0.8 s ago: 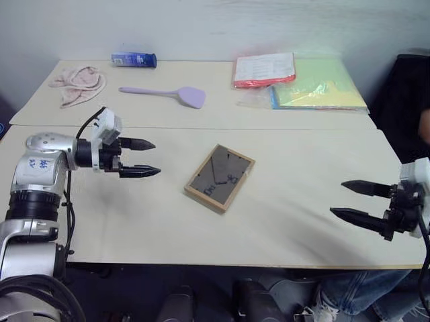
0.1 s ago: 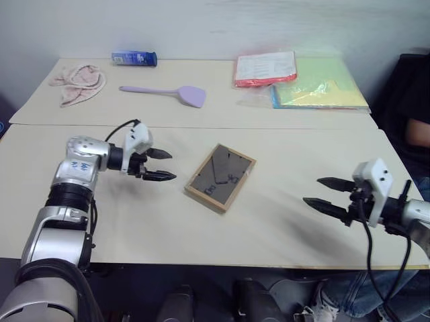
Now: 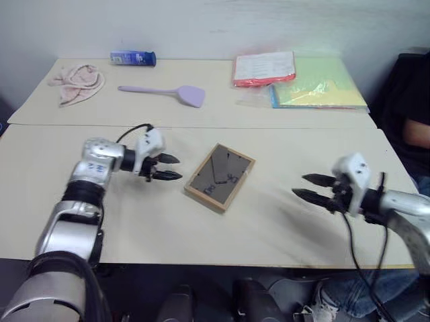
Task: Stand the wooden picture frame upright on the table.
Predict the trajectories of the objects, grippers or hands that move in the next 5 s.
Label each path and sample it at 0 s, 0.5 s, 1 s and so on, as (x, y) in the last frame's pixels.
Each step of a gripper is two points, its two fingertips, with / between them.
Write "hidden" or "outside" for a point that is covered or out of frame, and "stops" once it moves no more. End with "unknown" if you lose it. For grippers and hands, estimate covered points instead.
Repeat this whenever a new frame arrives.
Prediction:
wooden picture frame: (220, 178) (229, 182) (233, 183) (237, 184) (242, 180) (242, 162) (246, 155) (244, 150) (241, 146) stops
left gripper: (180, 162)/(183, 176) (202, 186)/(203, 187) (209, 191)/(213, 192) (217, 197)/(222, 197) (231, 200)/(236, 198) (228, 189)/(232, 186) (228, 184)/(232, 182) (227, 180)/(231, 178) (224, 176)/(228, 174) stops
right gripper: (302, 176)/(292, 190) (260, 184)/(259, 186) (260, 192)/(259, 195) (260, 201)/(260, 203) (263, 203)/(263, 206) (263, 157)/(255, 177) (253, 141)/(241, 173) (261, 146)/(254, 182) (271, 140)/(264, 174) (283, 129)/(277, 164) (279, 122)/(275, 152)

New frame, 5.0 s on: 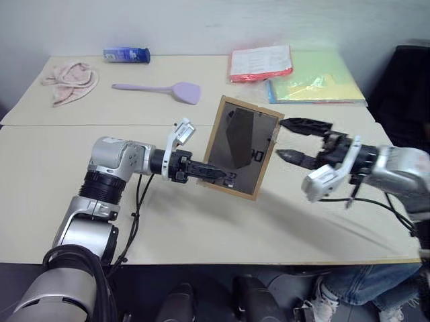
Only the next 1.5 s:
wooden picture frame: (241, 148) (239, 143) (236, 131) (220, 154)
left gripper: (223, 176)/(227, 174) (184, 156)/(187, 159) (147, 142)/(148, 158) (159, 138)/(168, 163)
right gripper: (279, 122)/(275, 152) (266, 125)/(264, 148) (257, 125)/(251, 142) (232, 163)/(224, 172)

